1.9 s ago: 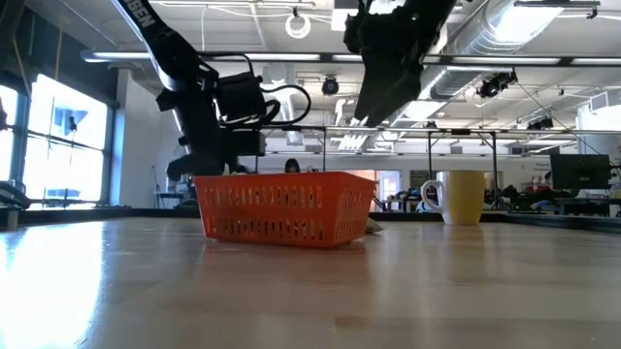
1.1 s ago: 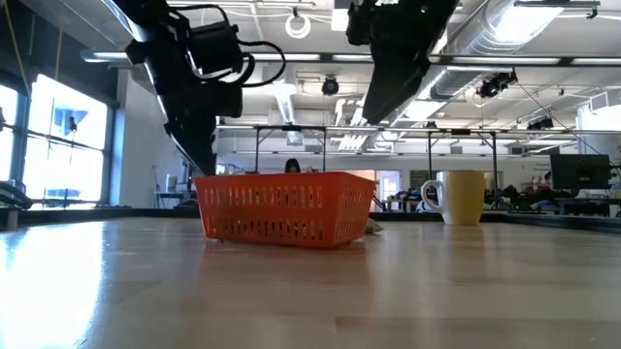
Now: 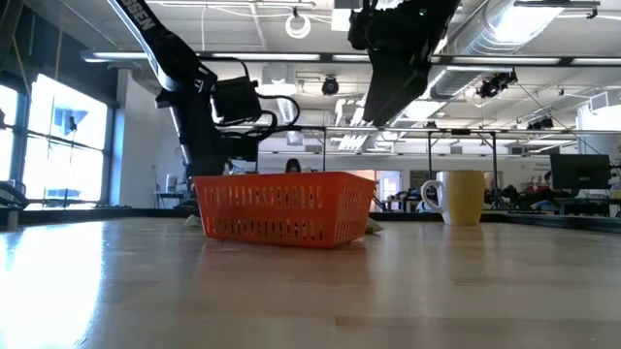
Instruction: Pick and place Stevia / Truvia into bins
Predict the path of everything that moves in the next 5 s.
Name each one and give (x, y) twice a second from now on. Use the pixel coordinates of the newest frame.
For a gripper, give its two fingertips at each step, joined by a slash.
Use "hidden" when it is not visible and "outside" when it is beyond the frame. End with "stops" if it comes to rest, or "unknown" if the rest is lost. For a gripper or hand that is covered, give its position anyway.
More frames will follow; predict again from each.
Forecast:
sweetener packet: hidden (260, 174) (274, 171) (282, 170) (282, 170) (282, 170) hidden hidden hidden hidden hidden
sweetener packet: (198, 222) (198, 222) (198, 222) (198, 222) (198, 222) (198, 207) hidden hidden hidden hidden hidden
robot's left gripper: (220, 233)/(220, 235) (254, 171)/(254, 171) (275, 126)/(273, 123) (215, 158)/(211, 156) (209, 215)/(200, 218) (203, 225)/(202, 225) (263, 110)/(262, 109) (255, 187)/(250, 185) (261, 128)/(258, 125) (291, 188)/(280, 190) (283, 219)/(272, 222)
robot's right gripper: (365, 118)/(374, 126) (376, 124)/(383, 128) (403, 116)/(399, 123) (408, 116)/(401, 122) (389, 120)/(389, 126) (387, 120)/(389, 125) (424, 86)/(422, 95) (433, 83)/(430, 92) (415, 90)/(417, 96) (408, 92)/(413, 101) (403, 97)/(412, 104)

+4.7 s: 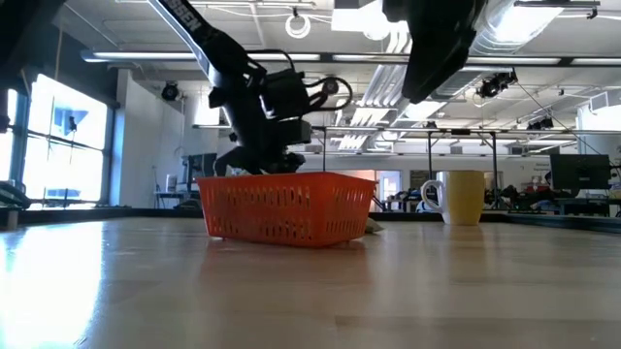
sweetener packet: hidden hidden hidden (276, 158) (275, 171) hidden hidden hidden hidden hidden hidden
sweetener packet: (370, 226) (370, 226) (370, 226) (370, 226) (370, 226) (370, 226) (370, 226) hidden hidden (307, 118) (320, 174)
robot's left gripper: (293, 212)/(281, 215) (267, 222)/(258, 224) (253, 211)/(252, 211) (271, 137)/(271, 137) (268, 168)/(258, 159) (207, 112)/(202, 105) (176, 121)/(173, 115) (177, 131)/(176, 126) (179, 132)/(179, 128) (235, 164)/(237, 159) (245, 201)/(253, 199)
robot's right gripper: (406, 95)/(413, 103) (402, 97)/(410, 104) (401, 99)/(409, 105) (406, 101)/(412, 106) (395, 108)/(393, 115) (359, 195)/(358, 185) (376, 215)/(378, 207) (364, 235)/(371, 229) (377, 215)/(378, 215) (325, 124)/(325, 124) (306, 128)/(312, 153)

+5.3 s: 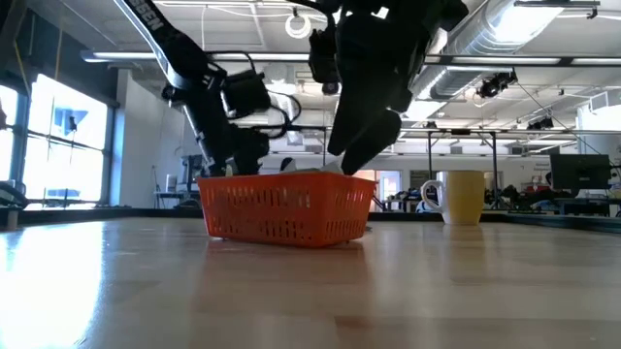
sweetener packet: hidden hidden (263, 126) (285, 175) stops
sweetener packet: (361, 228) (361, 228) (361, 228) (361, 228) (361, 228) (355, 215) (325, 148) hidden hidden hidden hidden
robot's left gripper: (243, 209)/(258, 208) (247, 224)/(248, 225) (259, 132)/(259, 131) (242, 154)/(243, 132) (225, 98)/(227, 81) (219, 105)/(220, 98) (262, 147)/(266, 140) (276, 201)/(289, 193) (281, 226)/(285, 227) (232, 178)/(233, 178) (218, 174)/(224, 173)
robot's right gripper: (330, 148)/(340, 173) (326, 136)/(337, 152) (381, 118)/(385, 124) (363, 186)/(367, 184) (359, 234)/(363, 226) (365, 224)/(366, 224) (319, 102)/(319, 103) (320, 77)/(331, 123) (356, 91)/(372, 119) (381, 81)/(394, 101) (386, 83)/(396, 102)

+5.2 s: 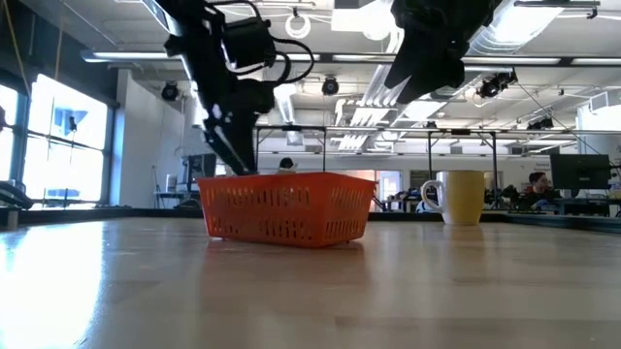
robot's left gripper: (240, 175)/(251, 171) (254, 226)/(261, 225) (270, 182)/(270, 182) (281, 153)/(281, 144) (231, 190)/(226, 188) (232, 227)/(229, 229) (282, 108)/(282, 108) (254, 148)/(246, 138) (202, 100)/(192, 84) (183, 130)/(176, 123) (214, 126)/(211, 119)
robot's right gripper: (386, 84)/(396, 102) (388, 89)/(400, 105) (392, 92)/(404, 108) (395, 92)/(404, 108) (394, 94)/(402, 109) (392, 97)/(403, 111) (394, 99)/(405, 112) (384, 131)/(381, 140) (344, 204)/(339, 203) (347, 244)/(343, 242) (345, 176)/(345, 176)

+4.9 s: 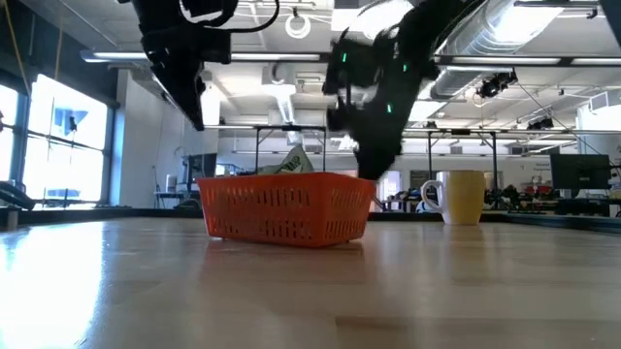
sweetener packet: (371, 200) (318, 142) hidden hidden hidden hidden hidden hidden hidden hidden hidden
robot's left gripper: (201, 129)/(198, 123) (276, 132)/(275, 126) (319, 162)/(321, 156) (328, 210)/(341, 208) (312, 230)/(315, 232) (299, 149)/(299, 149) (309, 140)/(308, 136) (307, 157)/(311, 151) (304, 23)/outside outside (306, 7)/outside
robot's right gripper: (358, 208)/(358, 208) (309, 137)/(309, 140) (369, 119)/(373, 131) (421, 137)/(434, 140) (424, 144)/(436, 145) (438, 120)/(447, 123) (452, 115)/(453, 118) (469, 108)/(465, 112) (450, 29)/(437, 44) outside outside

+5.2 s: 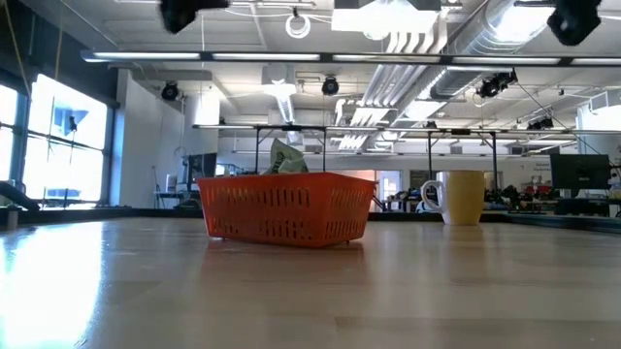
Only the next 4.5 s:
robot's left gripper: (237, 1)/outside (163, 51)/(156, 7) (149, 85)/(142, 48) (146, 102)/(146, 76) (144, 106)/(144, 81) stops
robot's right gripper: outside outside outside outside/(503, 37) (542, 22)/(501, 56) stops

